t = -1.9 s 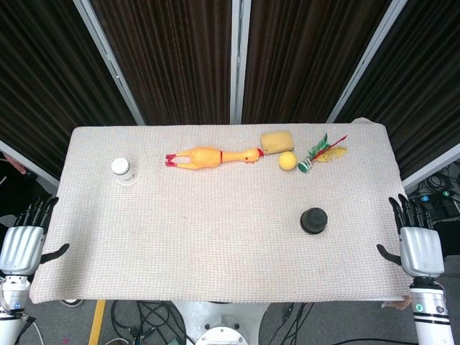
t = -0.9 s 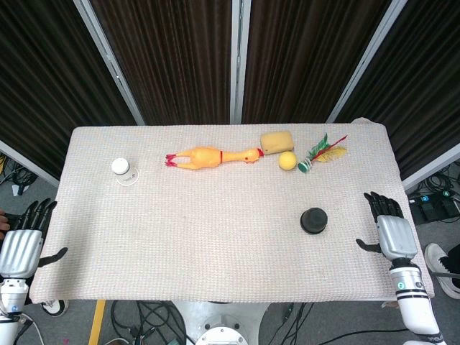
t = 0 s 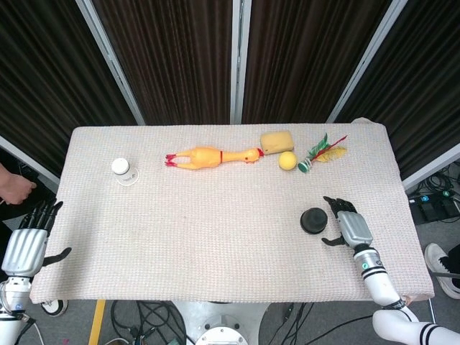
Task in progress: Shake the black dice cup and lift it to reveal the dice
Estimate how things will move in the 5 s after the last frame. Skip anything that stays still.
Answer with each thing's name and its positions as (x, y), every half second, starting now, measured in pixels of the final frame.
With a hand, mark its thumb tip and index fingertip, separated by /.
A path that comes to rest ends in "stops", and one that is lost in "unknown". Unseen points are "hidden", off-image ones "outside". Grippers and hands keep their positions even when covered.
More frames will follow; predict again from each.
black dice cup: (313, 221) (313, 221) (313, 221) (313, 221) (313, 219) (315, 215) (313, 201) (321, 181) (310, 194) (303, 201) (304, 197)
black dice tray with white dice: (313, 222) (313, 222) (313, 222) (313, 222) (313, 221) (315, 216) (313, 202) (321, 183) (310, 196) (303, 202) (305, 198)
right robot hand: (322, 239)/(324, 197) (315, 236)/(317, 195) (312, 235)/(314, 196) (311, 234)/(312, 196) (311, 233)/(311, 199) (313, 229)/(312, 199) (311, 215)/(310, 185) (316, 198)/(320, 165) (308, 209)/(305, 180) (301, 216)/(298, 186) (300, 213)/(301, 179)
human hand: (27, 194)/(35, 185) (14, 207)/(27, 201) (29, 182)/(34, 177) outside outside outside outside outside outside outside outside

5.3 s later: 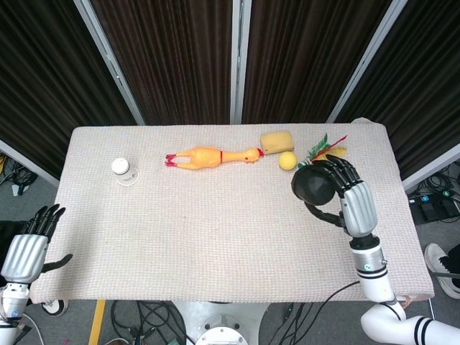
black dice cup: (313, 185) (301, 196) (291, 207) (312, 196) (299, 209) (299, 217) (299, 220) (300, 219) (299, 218) (303, 213) (322, 206)
black dice tray with white dice: (313, 186) (301, 198) (291, 209) (312, 198) (299, 210) (299, 218) stops
right robot hand: (305, 203)/(313, 162) (300, 212)/(296, 183) (293, 222)/(285, 194) (312, 211)/(308, 182) (299, 223)/(295, 195) (299, 231)/(296, 198) (301, 235)/(299, 197) (301, 232)/(301, 202) (300, 231)/(302, 204) (302, 227)/(306, 199) (321, 219)/(326, 193)

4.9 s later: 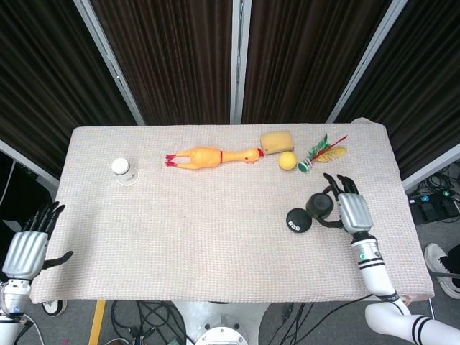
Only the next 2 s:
black dice cup: (319, 206) (333, 209) (331, 217) stops
right robot hand: (318, 218)/(323, 192) (332, 222)/(339, 196) (332, 230)/(335, 202) (337, 228)/(341, 178) (351, 220)/(356, 176)

